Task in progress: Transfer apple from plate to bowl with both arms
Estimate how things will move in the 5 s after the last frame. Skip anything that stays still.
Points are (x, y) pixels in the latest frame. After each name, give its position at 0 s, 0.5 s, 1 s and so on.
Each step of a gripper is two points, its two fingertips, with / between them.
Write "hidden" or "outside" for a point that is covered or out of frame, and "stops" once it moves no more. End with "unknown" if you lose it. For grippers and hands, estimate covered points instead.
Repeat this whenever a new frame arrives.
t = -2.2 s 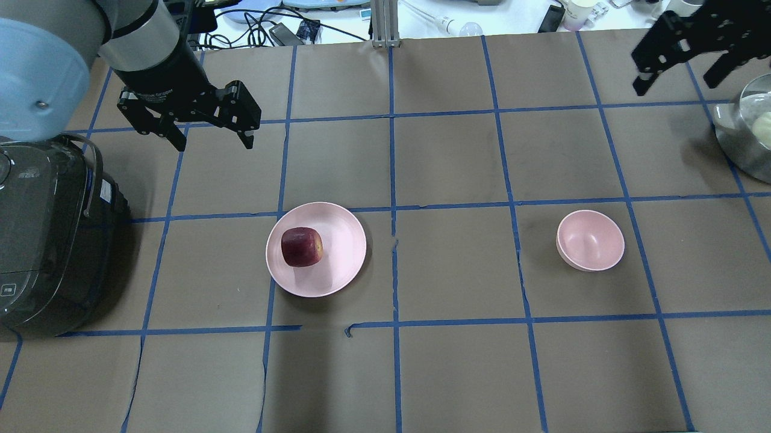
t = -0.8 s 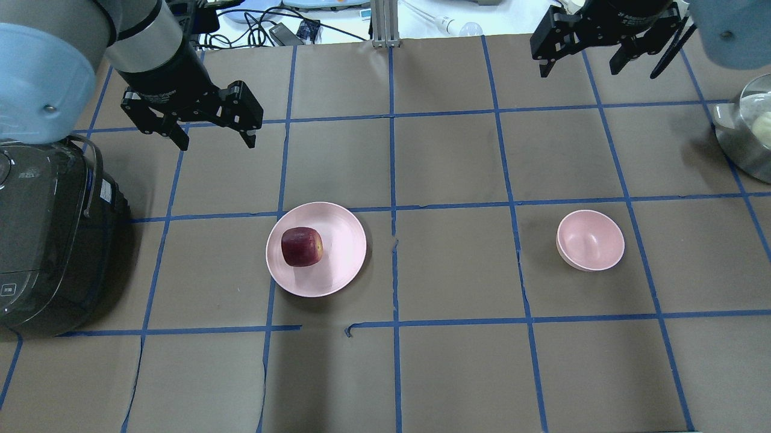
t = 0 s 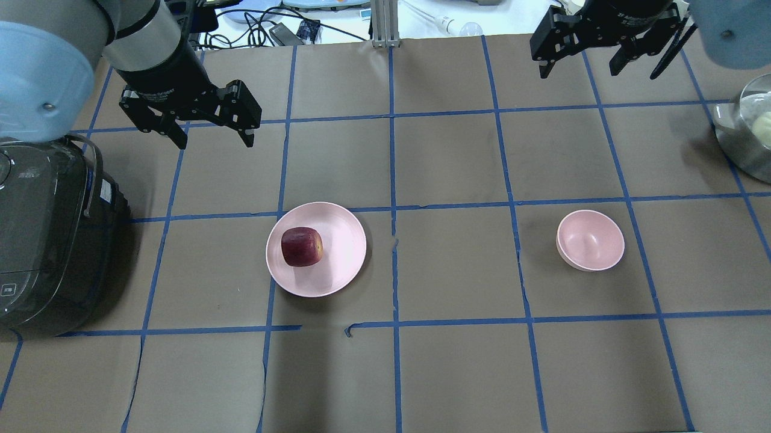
red apple: (301, 247) (301, 247) (301, 247) (301, 247) (301, 247) (297, 247) (294, 248) (290, 253) (287, 260) stops
small pink bowl: (590, 241) (590, 241) (590, 241) (590, 241) (590, 241) (590, 241) (590, 241) (571, 232) (540, 219) (472, 231) (461, 237)
robot's left gripper: (187, 144)/(249, 142) (198, 154)/(258, 152) (208, 159)/(265, 157) (220, 173)/(274, 171) (244, 211)/(292, 210) (261, 236)/(305, 235) (268, 234)/(311, 233) (277, 242)/(319, 239) (280, 243)/(318, 241) (284, 245)/(327, 247) (285, 242)/(326, 253)
robot's right gripper: (545, 71)/(610, 69) (546, 71)/(610, 70) (546, 72)/(610, 71) (579, 89)/(642, 89) (609, 163)/(661, 163) (592, 225)/(637, 225) (603, 246)/(624, 245) (613, 239)/(617, 239) (567, 225)/(570, 225) (496, 239)/(498, 240) (477, 232)/(501, 238)

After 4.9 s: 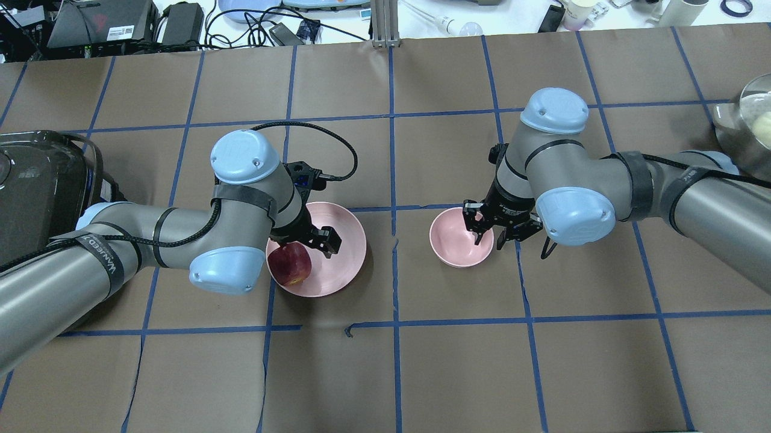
red apple: (289, 263) (288, 262) (288, 264) (288, 260) (293, 242) (324, 208) (375, 200) (431, 199) (457, 211) (460, 226) (463, 234)
robot's left gripper: (286, 243)/(327, 253) (276, 240)/(314, 258) (275, 252)/(312, 271) (276, 256)/(310, 273) (280, 240)/(311, 250) (314, 205)/(349, 202) (384, 205)/(419, 197) (427, 205)/(460, 194) (440, 218)/(473, 206) (442, 232)/(473, 220) (442, 237)/(477, 223)
robot's right gripper: (480, 237)/(497, 241) (501, 177)/(548, 182) (567, 124)/(628, 124) (572, 96)/(643, 93) (511, 98)/(579, 97) (500, 93)/(567, 93) stops

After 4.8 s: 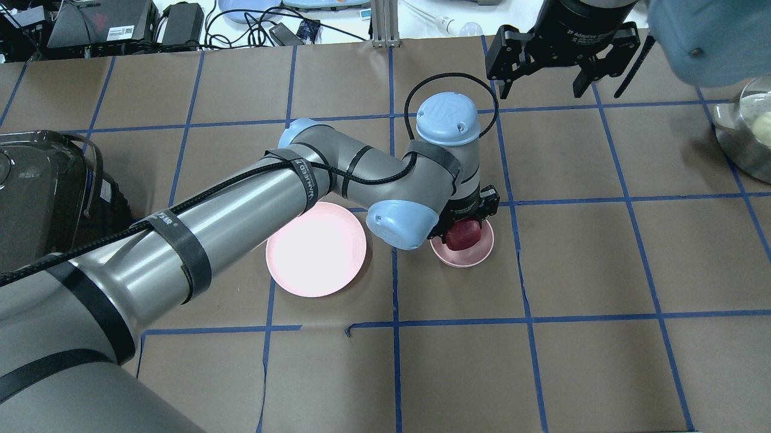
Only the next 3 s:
robot's left gripper: (443, 237)/(475, 225) (437, 230)/(480, 215) (400, 207)/(445, 197) (320, 183)/(367, 182) (221, 137)/(274, 135) (190, 121)/(248, 118) (183, 129)/(243, 126)

